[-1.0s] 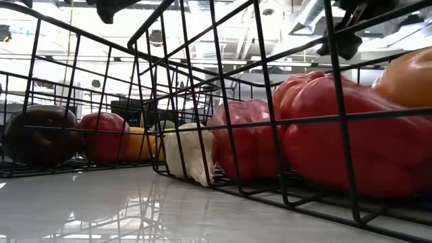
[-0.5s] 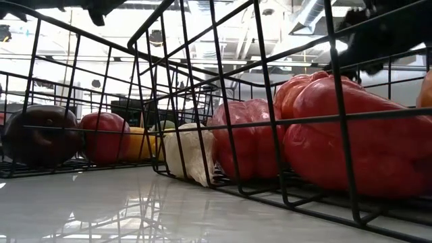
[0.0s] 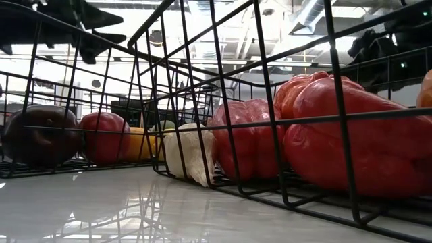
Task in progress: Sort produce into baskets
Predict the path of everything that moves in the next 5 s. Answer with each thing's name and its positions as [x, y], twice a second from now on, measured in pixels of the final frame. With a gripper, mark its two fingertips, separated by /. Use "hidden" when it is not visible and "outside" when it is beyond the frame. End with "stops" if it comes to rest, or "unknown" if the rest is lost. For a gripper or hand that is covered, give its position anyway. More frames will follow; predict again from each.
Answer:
robot's left gripper: [127, 35]/[125, 19] [121, 58]/[118, 45] [119, 49]/[119, 41] [121, 72]/[120, 70] stops
robot's right gripper: [319, 80]/[312, 95] [321, 80]/[317, 92] [321, 104]/[326, 111] stops

